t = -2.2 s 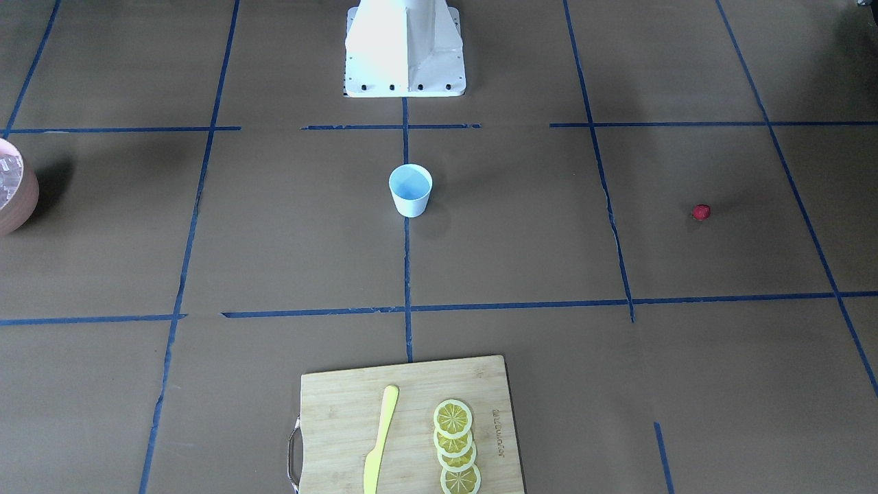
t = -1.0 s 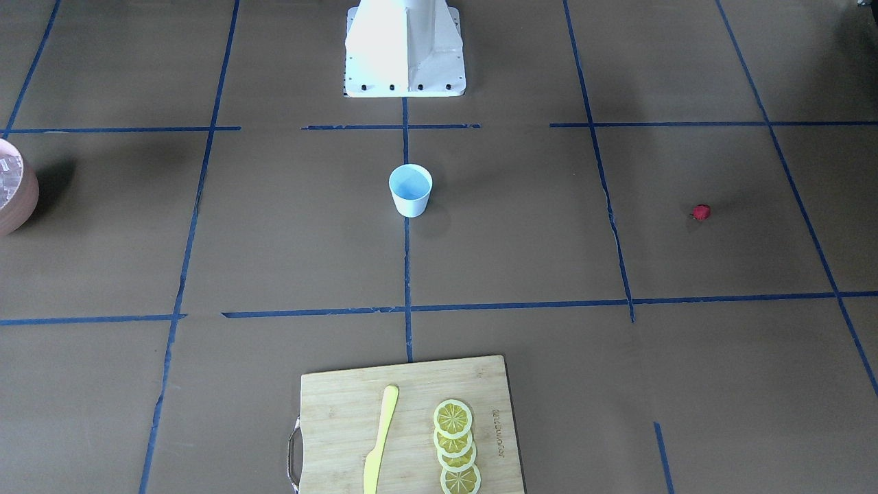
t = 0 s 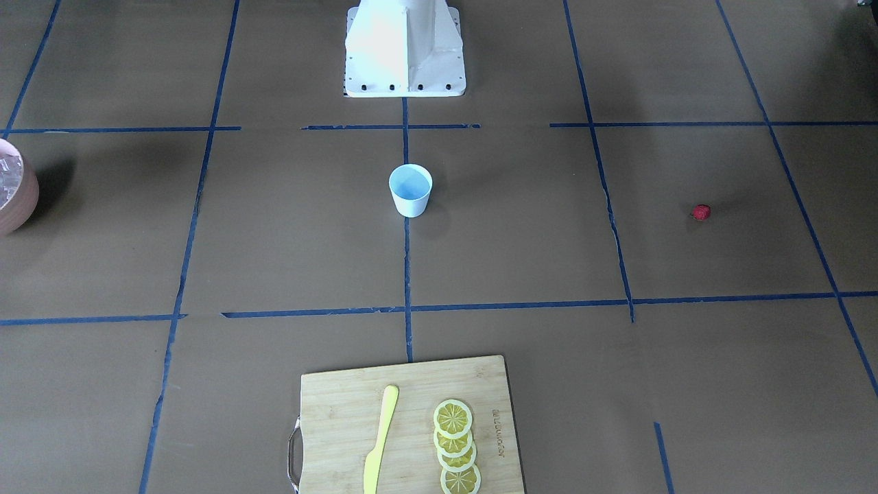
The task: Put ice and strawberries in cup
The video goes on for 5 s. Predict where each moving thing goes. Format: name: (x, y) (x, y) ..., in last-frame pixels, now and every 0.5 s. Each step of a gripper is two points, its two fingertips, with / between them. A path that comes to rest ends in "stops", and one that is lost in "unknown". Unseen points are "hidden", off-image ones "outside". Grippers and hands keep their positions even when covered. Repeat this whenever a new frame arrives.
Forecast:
clear ice cube: hidden hidden hidden hidden hidden hidden hidden (291, 181) (349, 176) (406, 171) hidden
left gripper: outside outside outside outside outside outside outside (283, 179)/(299, 175) (340, 175)/(357, 173) (398, 171)/(415, 170) (388, 170)/(426, 169)

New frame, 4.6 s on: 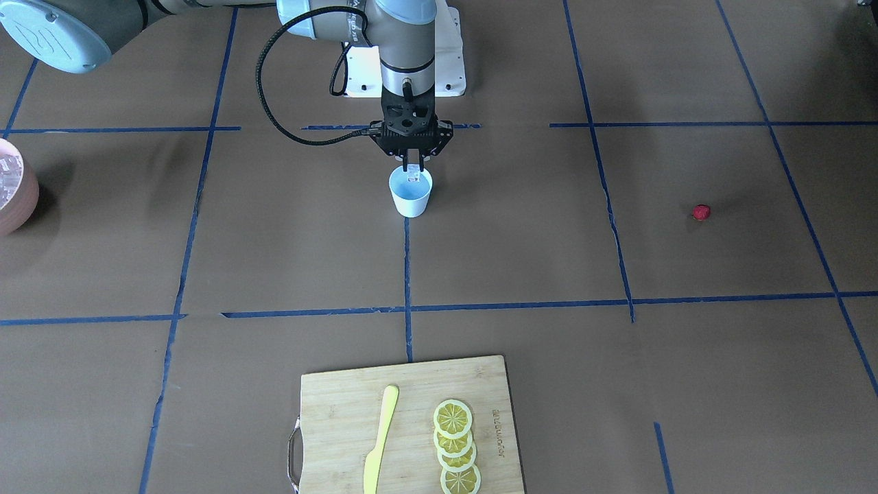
left gripper: (405, 170)/(421, 170) (386, 170)/(426, 169) (328, 173)/(386, 168) (197, 182)/(259, 166) (84, 189)/(150, 165) outside outside outside outside outside outside

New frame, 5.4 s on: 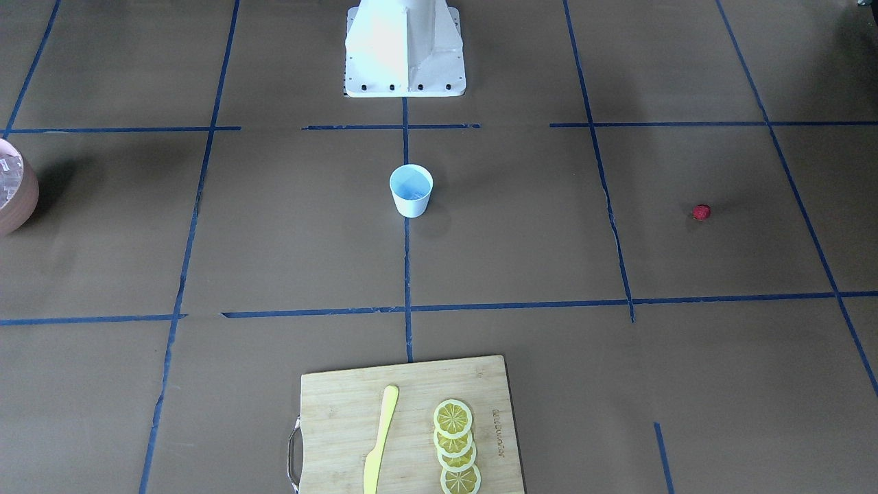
clear ice cube: hidden hidden hidden hidden hidden (31, 161) (150, 161) (269, 161) (387, 162) (396, 173) (405, 184)
left gripper: outside outside outside outside outside (20, 163)/(42, 158) (139, 164)/(160, 160) (258, 164)/(279, 161) (376, 165)/(397, 163) (384, 168)/(411, 169) (390, 172)/(424, 174)

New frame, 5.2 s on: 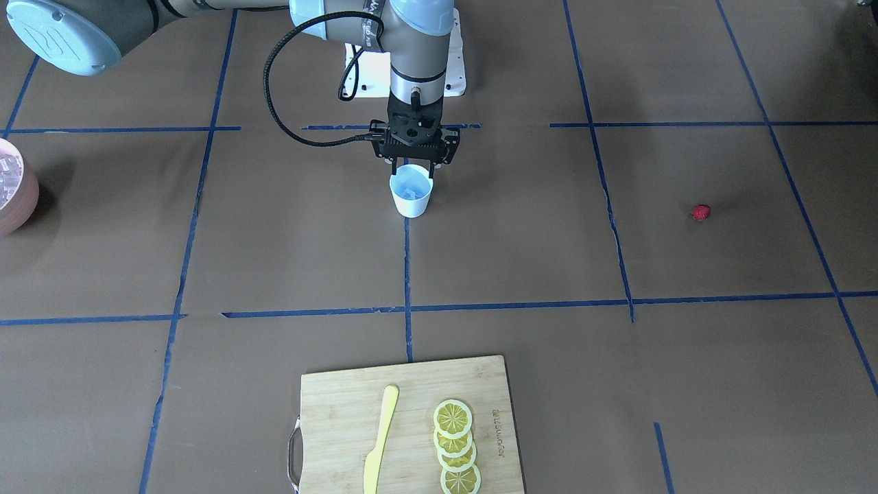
left gripper: (394, 174)/(431, 177) (329, 179)/(379, 176) (257, 182)/(319, 174) (82, 179)/(153, 163) (14, 177)/(56, 160) (0, 176)/(11, 161) outside outside outside outside (0, 187)/(12, 181)

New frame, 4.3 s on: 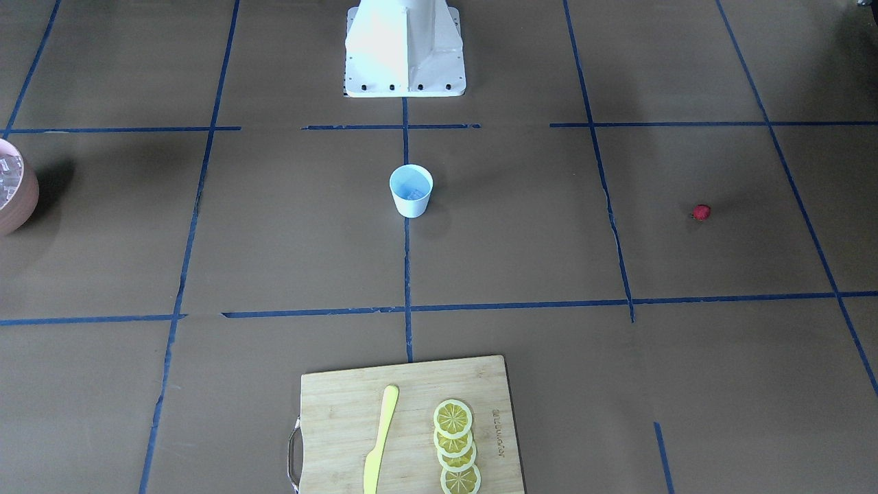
clear ice cube: hidden hidden (51, 181) (190, 170) (301, 165) (373, 170) (410, 177) (411, 184) (412, 192) hidden hidden
left gripper: outside outside (46, 183)/(60, 178) (181, 171)/(199, 168) (291, 167)/(311, 165) (364, 172)/(382, 171) (401, 175)/(422, 175) (399, 177)/(426, 177) (398, 178)/(431, 178) (383, 180)/(438, 178) (246, 202)/(311, 193)

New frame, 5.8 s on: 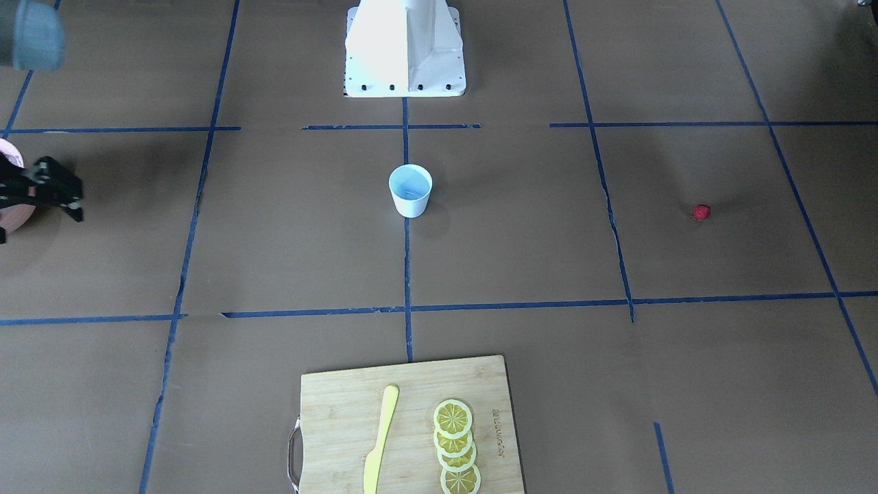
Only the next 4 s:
red strawberry: (701, 213) (701, 213) (701, 213) (701, 213) (701, 213) (701, 213) (697, 211) (680, 205) (662, 198)
right gripper: outside outside outside (735, 198)/(785, 204) (718, 202)/(762, 206) (701, 206)/(739, 209) (684, 207)/(716, 210) (668, 202)/(694, 204) (652, 196)/(673, 198)

